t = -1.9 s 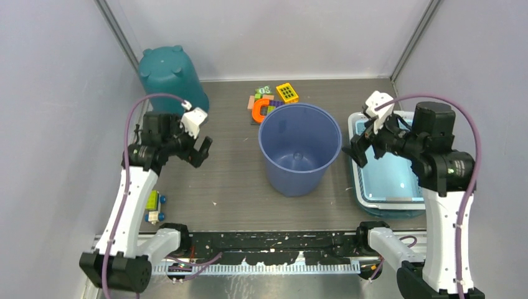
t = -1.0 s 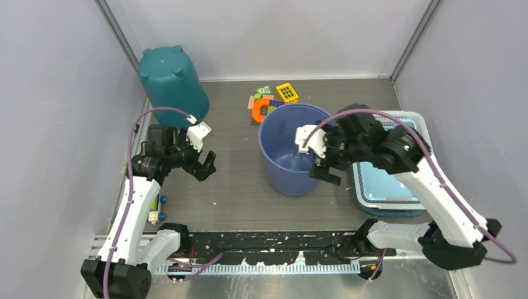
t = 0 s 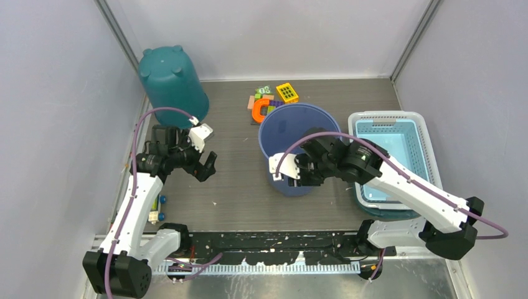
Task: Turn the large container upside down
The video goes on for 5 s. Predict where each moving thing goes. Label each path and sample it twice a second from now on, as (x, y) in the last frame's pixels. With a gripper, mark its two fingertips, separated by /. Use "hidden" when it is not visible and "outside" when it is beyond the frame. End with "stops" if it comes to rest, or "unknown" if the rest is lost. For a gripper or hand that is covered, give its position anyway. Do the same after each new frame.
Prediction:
large blue bucket: (299, 149) (288, 152) (278, 158) (264, 158) (259, 157) (257, 156) (254, 156) (256, 152) (254, 149) (251, 149) (246, 154)
robot's left gripper: (197, 155)/(215, 170) (198, 155)/(215, 170) (197, 154)/(215, 170) (196, 151)/(214, 167) (192, 149)/(211, 164) (189, 146)/(209, 161) (187, 144)/(208, 159) (190, 145)/(210, 160) (190, 145)/(211, 160) (187, 143)/(208, 158) (188, 146)/(205, 167)
robot's right gripper: (300, 179)/(299, 169) (291, 177)/(291, 175) (279, 173)/(279, 171) (271, 149)/(271, 148) (272, 139)/(273, 139) (272, 138)/(274, 138) (273, 142)/(279, 140) (278, 139)/(287, 135) (284, 134)/(290, 131) (285, 131)/(287, 129) (282, 139)/(284, 137)

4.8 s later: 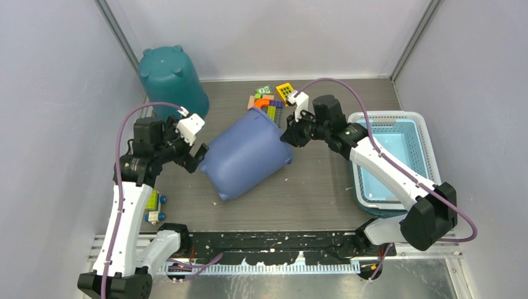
large blue bucket: (246, 154) (246, 154) (246, 154) (247, 154) (251, 155) (254, 155) (255, 154) (256, 154) (261, 151) (266, 146) (266, 142)
robot's left gripper: (185, 138)/(204, 157) (192, 162)/(204, 185) (197, 162)/(208, 181) (199, 161)/(208, 176) (204, 161)/(212, 176) (207, 162)/(215, 177) (208, 164)/(215, 174) (210, 165)/(215, 172) (215, 161)/(219, 168) (222, 148)/(227, 155) (223, 140)/(228, 146)
robot's right gripper: (282, 138)/(284, 137) (282, 139)/(284, 137) (282, 139)/(284, 138) (282, 141)/(285, 139) (277, 136)/(284, 128) (278, 128)/(283, 125) (280, 125)/(282, 124) (281, 125)/(283, 123) (286, 121)/(288, 120) (296, 117)/(297, 116) (299, 116)/(301, 116)

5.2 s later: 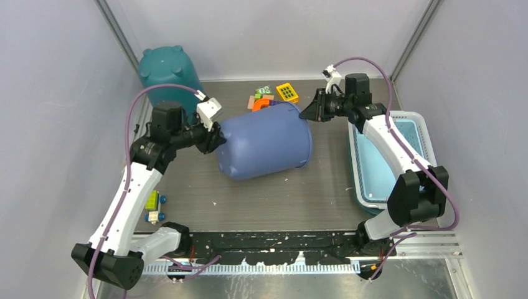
large blue bucket: (266, 140) (266, 152) (267, 147) (269, 140) (271, 137) (272, 136) (270, 135) (269, 134) (268, 133) (266, 133) (262, 134)
robot's left gripper: (222, 133)/(227, 139) (222, 124)/(227, 130) (221, 123)/(227, 130) (219, 120)/(226, 127) (219, 119)/(227, 126) (218, 118)/(229, 128) (216, 115)/(233, 132) (218, 118)/(236, 137) stops
robot's right gripper: (300, 117)/(301, 116) (297, 120)/(298, 120) (301, 119)/(302, 119) (307, 116)/(308, 116) (310, 115)/(311, 115) (311, 115)/(312, 115) (311, 117)/(313, 117) (312, 122)/(313, 123) (311, 126)/(312, 127) (308, 132)/(309, 133) (302, 138)/(303, 138)

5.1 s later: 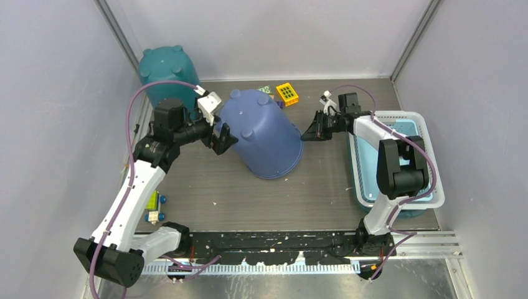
large blue bucket: (262, 134) (263, 137) (263, 137) (263, 137) (263, 137) (263, 137) (263, 137) (267, 136) (277, 131) (290, 124) (302, 118)
white perforated basket: (394, 160) (394, 160) (394, 160) (394, 160) (394, 160) (394, 160) (394, 161) (396, 164) (399, 168) stops
robot's left gripper: (222, 120)/(238, 139) (224, 123)/(240, 142) (225, 124)/(240, 143) (224, 124)/(239, 144) (221, 124)/(237, 143) (216, 122)/(234, 141) (205, 117)/(226, 134) (213, 119)/(233, 135) (234, 117)/(252, 133) (260, 109)/(276, 125) (272, 109)/(287, 126)
robot's right gripper: (301, 139)/(302, 139) (296, 143)/(296, 143) (295, 145)/(295, 145) (300, 134)/(309, 133) (336, 128)/(359, 121) (341, 149)/(364, 142) (345, 154)/(359, 149) (349, 171)/(358, 165) (358, 190)/(371, 179) (359, 158)/(379, 139) (336, 129)/(357, 112)

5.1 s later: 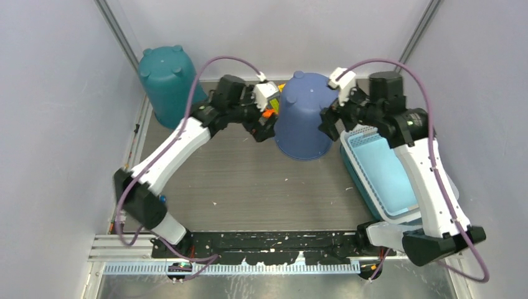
large blue bucket: (306, 116) (306, 116) (320, 112) (336, 104) (349, 93) (362, 84) (366, 81) stops
robot's left gripper: (260, 114)/(274, 133) (204, 130)/(224, 148) (201, 132)/(222, 149) (201, 131)/(221, 148) (201, 132)/(221, 148) (204, 133)/(224, 150) (211, 138)/(228, 157) stops
robot's right gripper: (320, 127)/(338, 107) (285, 114)/(303, 95) (301, 109)/(321, 92) (320, 100)/(342, 85) (334, 83)/(357, 71) (345, 71)/(369, 60) (349, 67)/(373, 56) (350, 68)/(375, 58) (360, 99)/(389, 88) (358, 151)/(383, 141) (357, 162)/(380, 153)

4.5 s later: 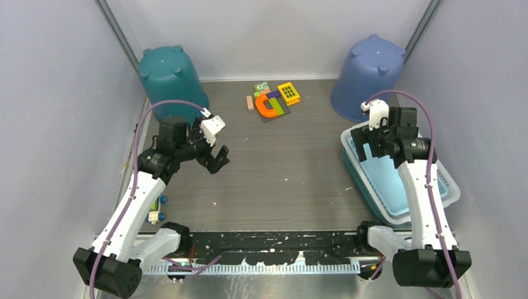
light blue perforated basket: (396, 169) (398, 169) (400, 169) (400, 168) (400, 168) (406, 166) (408, 164) (409, 162) (397, 154) (376, 139) (355, 125)
white perforated basket: (398, 169) (400, 169) (401, 169) (402, 168) (402, 168) (407, 168) stops
robot's left gripper: (213, 140)/(229, 160) (214, 141)/(229, 160) (214, 141)/(230, 160) (214, 142)/(230, 161) (214, 142)/(230, 161) (214, 142)/(230, 161) (213, 141)/(229, 160) (213, 141)/(229, 160) (212, 141)/(228, 160) (216, 122)/(231, 144) (222, 112)/(235, 137)
robot's right gripper: (358, 152)/(384, 142) (357, 162)/(380, 153) (358, 163)/(380, 156) (366, 159)/(387, 155) (361, 166)/(380, 162) (368, 167)/(383, 163) (369, 168)/(373, 167) (375, 160)/(375, 160) (378, 151)/(379, 151) (381, 133)/(382, 132) (359, 111)/(359, 111)

